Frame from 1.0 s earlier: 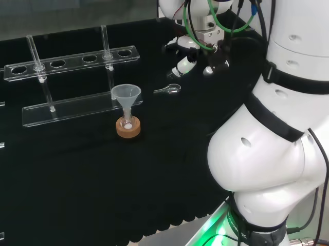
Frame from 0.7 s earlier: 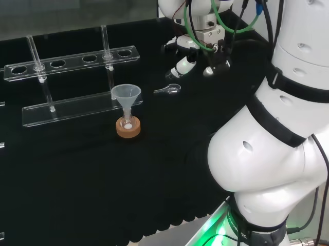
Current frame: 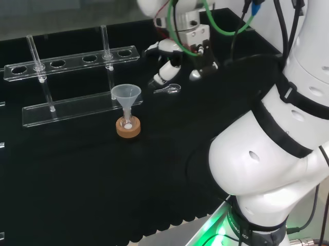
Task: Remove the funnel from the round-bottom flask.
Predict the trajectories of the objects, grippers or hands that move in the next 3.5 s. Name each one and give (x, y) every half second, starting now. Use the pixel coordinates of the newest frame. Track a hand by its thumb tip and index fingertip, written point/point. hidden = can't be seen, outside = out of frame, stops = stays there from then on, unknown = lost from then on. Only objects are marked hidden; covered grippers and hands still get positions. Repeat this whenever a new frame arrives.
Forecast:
translucent plastic funnel: (126, 98) (126, 98) (126, 98) (126, 98) (126, 98) (127, 98) (126, 96) (125, 92)
five-fingered robot hand: (151, 85)/(144, 55) (135, 92)/(129, 63) (124, 97)/(117, 68) (117, 104)/(109, 77) (121, 108)/(114, 83) (126, 110)/(117, 88) (126, 109)/(120, 88) (125, 106)/(119, 85)

